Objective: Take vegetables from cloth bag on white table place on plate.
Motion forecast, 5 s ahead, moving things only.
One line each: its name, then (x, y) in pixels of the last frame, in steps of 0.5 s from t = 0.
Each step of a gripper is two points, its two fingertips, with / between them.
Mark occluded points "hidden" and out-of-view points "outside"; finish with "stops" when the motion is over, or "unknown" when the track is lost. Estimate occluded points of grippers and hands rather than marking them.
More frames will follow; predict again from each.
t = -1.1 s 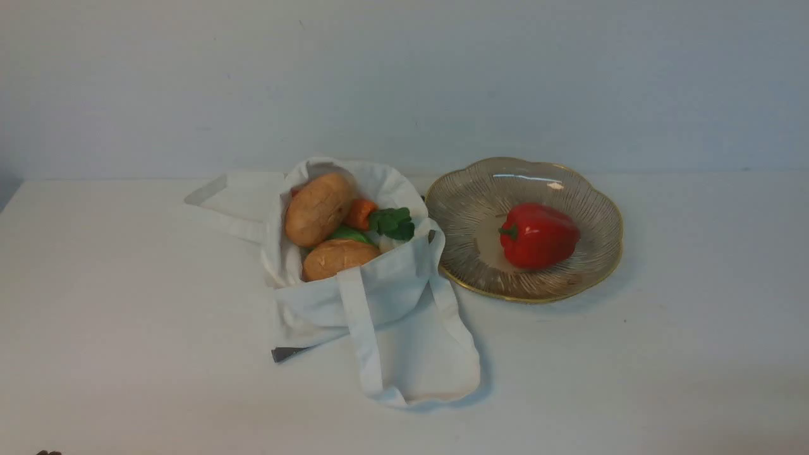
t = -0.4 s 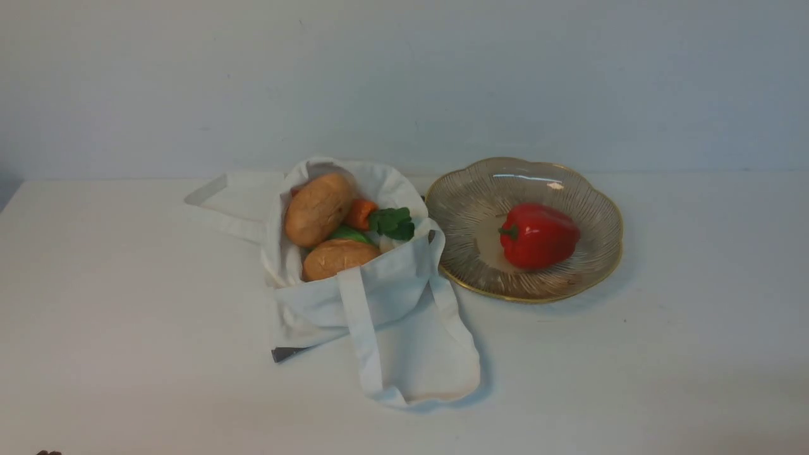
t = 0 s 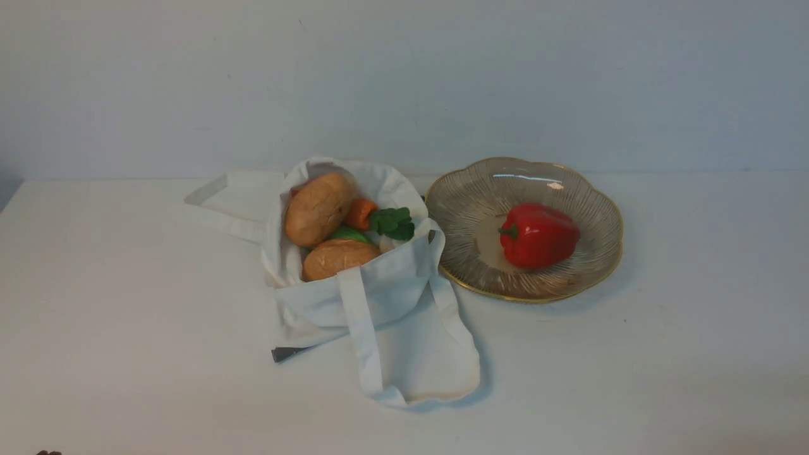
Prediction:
brown potato: (319, 210) (319, 210) (319, 210) (319, 210) (319, 210) (319, 210) (319, 210) (316, 213) (327, 203) (340, 191) (432, 210)
red bell pepper: (540, 236) (540, 236) (540, 236) (540, 236) (540, 236) (540, 236) (540, 236) (540, 236) (540, 236) (540, 236) (559, 228)
robot's left gripper: outside outside outside (83, 411)/(83, 411) (170, 287)/(170, 287) (222, 234)/(222, 234) (311, 194)/(324, 198) (303, 183)/(345, 202) (309, 187)/(338, 202) (315, 166)/(349, 177) (472, 176)/(505, 178)

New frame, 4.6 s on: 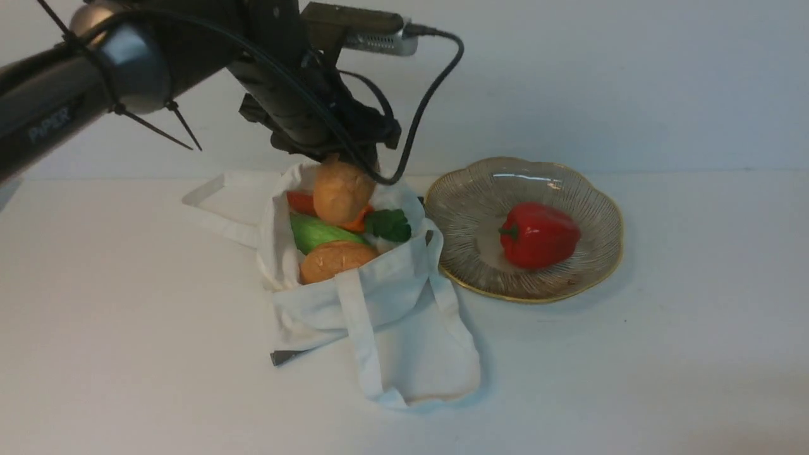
brown potato: (343, 188) (455, 215) (502, 219) stops
red bell pepper: (540, 236) (563, 226) (571, 220) stops
robot's left gripper: (336, 159)/(372, 165) (488, 190)/(520, 193) (484, 201)/(532, 206) (481, 160)/(507, 173) (281, 163)/(281, 163) (165, 439)/(165, 439) (135, 378)/(135, 378) (135, 378)/(135, 378) (123, 415)/(123, 415) (51, 449)/(51, 449) outside

